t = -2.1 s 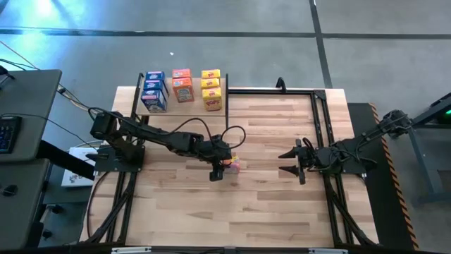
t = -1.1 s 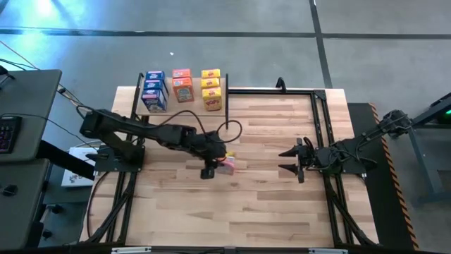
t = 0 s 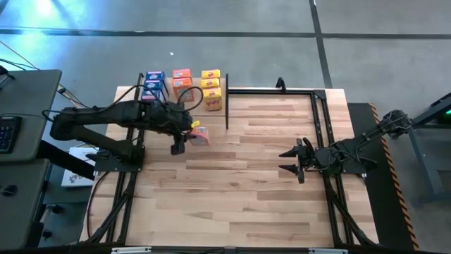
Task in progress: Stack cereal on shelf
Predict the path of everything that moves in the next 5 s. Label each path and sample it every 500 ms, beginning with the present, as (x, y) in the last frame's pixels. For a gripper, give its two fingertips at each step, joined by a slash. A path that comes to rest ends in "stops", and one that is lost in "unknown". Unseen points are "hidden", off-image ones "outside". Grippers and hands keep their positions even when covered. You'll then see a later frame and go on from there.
orange cereal box: (199, 136) (187, 116) (182, 104) (183, 100) stops
robot's left gripper: (196, 129)/(196, 137) (182, 110)/(182, 119) (176, 97)/(177, 105) (179, 94)/(180, 102) (180, 94)/(181, 101) (179, 94)/(180, 101) (179, 92)/(180, 102) (176, 89)/(178, 99) (170, 89)/(173, 100) (168, 112)/(167, 123) (170, 122)/(168, 133)

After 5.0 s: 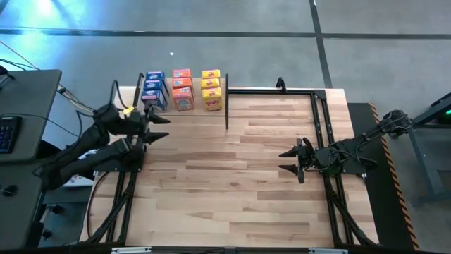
robot's left gripper: (171, 122)/(169, 133) (180, 131)/(178, 142) (183, 141)/(182, 151) stops
robot's right gripper: (278, 166)/(278, 156) (278, 166)/(278, 156) (278, 166)/(278, 156) (278, 166)/(278, 156) (278, 166)/(278, 156) (282, 161)/(281, 152) (282, 143)/(283, 136) (284, 139)/(285, 132) stops

